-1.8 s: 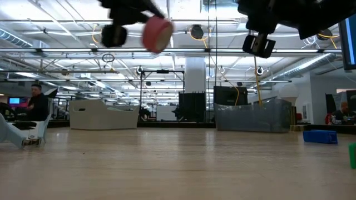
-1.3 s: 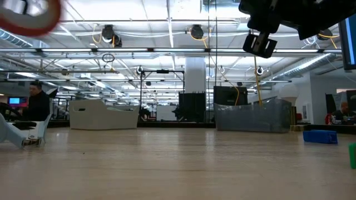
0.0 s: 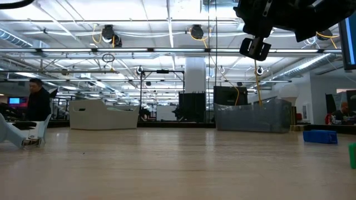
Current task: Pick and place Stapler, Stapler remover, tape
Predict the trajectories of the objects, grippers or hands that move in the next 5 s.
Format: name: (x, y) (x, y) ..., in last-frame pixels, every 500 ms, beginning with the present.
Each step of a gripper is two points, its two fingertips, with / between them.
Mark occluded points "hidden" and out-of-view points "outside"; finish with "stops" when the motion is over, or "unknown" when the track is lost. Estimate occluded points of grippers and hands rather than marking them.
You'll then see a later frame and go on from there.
robot's left gripper: outside outside outside outside outside outside (83, 3)/outside (115, 7)/outside outside outside (122, 15)/(122, 1)
robot's right gripper: outside/(236, 8) outside/(236, 8) outside/(236, 8) outside/(236, 8) outside/(236, 8) outside/(236, 7) outside outside/(281, 15) (304, 2)/(297, 18) (304, 15)/(299, 28) (347, 60)/(350, 70)

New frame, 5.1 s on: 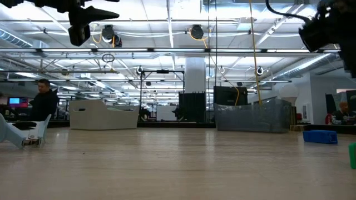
small yellow stapler: hidden hidden hidden hidden hidden hidden hidden hidden hidden (300, 64) (243, 38)
robot's left gripper: (120, 14)/(120, 0) (120, 19)/(120, 6) (121, 19)/(120, 6) (121, 19)/(120, 6) (121, 20)/(120, 7) (121, 21)/(120, 7) (121, 20)/(121, 7) (121, 20)/(121, 7) (123, 17)/(124, 5) (126, 18)/(127, 6) (150, 6)/outside
robot's right gripper: (354, 67)/outside outside outside outside outside outside outside outside outside (297, 61)/(301, 69) (239, 38)/(241, 45)

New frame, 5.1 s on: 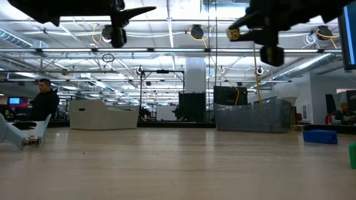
small yellow stapler: (234, 34) (219, 19) (204, 3) (200, 0) (189, 4) (188, 4) (188, 5) (189, 5) (189, 4) (183, 16) (140, 58)
robot's left gripper: (155, 6)/outside (181, 4)/outside (193, 8)/outside (195, 9)/outside (194, 11)/outside (194, 16)/outside (193, 9)/outside (193, 7)/outside (192, 8)/(192, 0) (192, 5)/outside (149, 65)/(151, 61)
robot's right gripper: (231, 34)/(232, 41) (202, 7)/(202, 15) outside/(199, 8) outside/(196, 2) (184, 2)/(185, 9) (183, 1)/(184, 9) (183, 1)/(184, 9) (185, 0)/(185, 9) outside/(186, 9) outside/(189, 17) (201, 6)/(201, 26)

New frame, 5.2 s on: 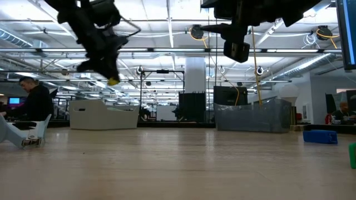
small yellow stapler: (113, 81) (96, 96) hidden hidden hidden hidden hidden hidden hidden hidden hidden
small blue stapler: (320, 137) (320, 137) (320, 137) (320, 137) (320, 137) (320, 137) (320, 137) (320, 137) (320, 137) (318, 137) (313, 137)
robot's left gripper: (118, 82)/(121, 80) (99, 99)/(103, 99) (98, 117)/(101, 117) (97, 121)/(100, 121) (96, 118)/(104, 118) (114, 76)/(121, 71) (126, 30)/(128, 18) stops
robot's right gripper: (202, 10)/(203, 29) (202, 10)/(202, 29) (199, 9)/(199, 27) (198, 7)/(199, 25) (198, 7)/(199, 25) (212, 10)/(211, 29) (329, 68)/(333, 83) (310, 93)/(324, 100) (321, 108)/(335, 114) (321, 126)/(338, 133) (308, 127)/(325, 135)

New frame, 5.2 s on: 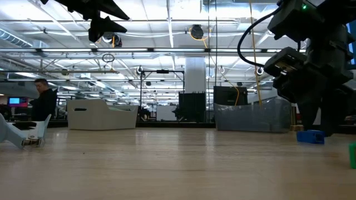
small blue stapler: (310, 137) (317, 137) (322, 137) (323, 137) (284, 102) (233, 31) (225, 2) hidden hidden hidden hidden
robot's left gripper: (126, 31)/(128, 19) (127, 30)/(128, 19) (127, 30)/(129, 19) (127, 30)/(129, 19) (132, 28)/(133, 15) (174, 16)/outside outside outside outside stops
robot's right gripper: (308, 127)/(325, 135) (317, 134)/(334, 141) (326, 138)/(335, 141) (329, 137)/(333, 139) (290, 104)/(293, 106) (234, 31)/(235, 34) outside/(227, 1) outside outside outside outside

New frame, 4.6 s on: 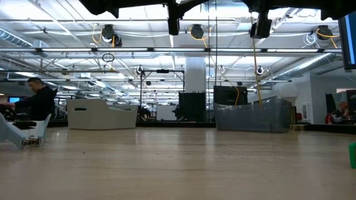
small blue stapler: hidden hidden hidden hidden hidden (206, 2) (142, 54) hidden hidden hidden hidden
robot's left gripper: outside outside outside outside outside (208, 2)/outside (151, 65)/(155, 60) (108, 87)/(112, 87) (97, 111)/(101, 112) (95, 118)/(99, 120) (95, 115)/(102, 118)

